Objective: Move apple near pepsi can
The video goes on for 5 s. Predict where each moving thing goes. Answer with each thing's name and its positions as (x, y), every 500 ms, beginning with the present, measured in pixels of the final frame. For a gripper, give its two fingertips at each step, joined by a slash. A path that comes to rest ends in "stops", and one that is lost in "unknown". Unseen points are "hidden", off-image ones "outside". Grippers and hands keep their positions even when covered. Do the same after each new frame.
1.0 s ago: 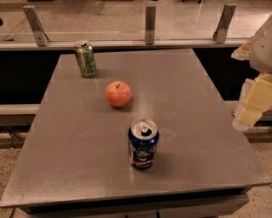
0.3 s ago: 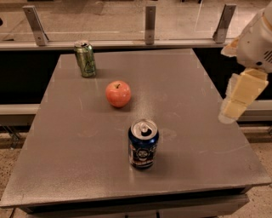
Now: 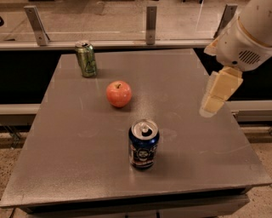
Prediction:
red apple: (118, 94) (118, 94) (118, 94) (118, 94) (118, 94) (118, 94) (118, 94) (120, 94) (129, 94) (143, 103) (153, 114)
robot gripper: (206, 114)/(205, 52) (176, 108)/(180, 52) (154, 104)/(162, 54) (136, 104)/(144, 58) (127, 105)/(133, 64) (121, 107)/(125, 73) (115, 109)/(116, 82) (118, 106)/(118, 85) (128, 107)/(125, 83) (145, 118)/(137, 91) (159, 129)/(145, 101)

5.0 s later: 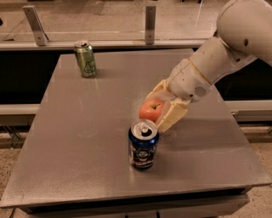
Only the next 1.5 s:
red apple: (153, 114) (158, 125) (159, 130) (160, 132)
robot gripper: (159, 129)/(145, 101) (164, 141)/(149, 110) (164, 146)/(148, 114) (169, 152)/(147, 112)

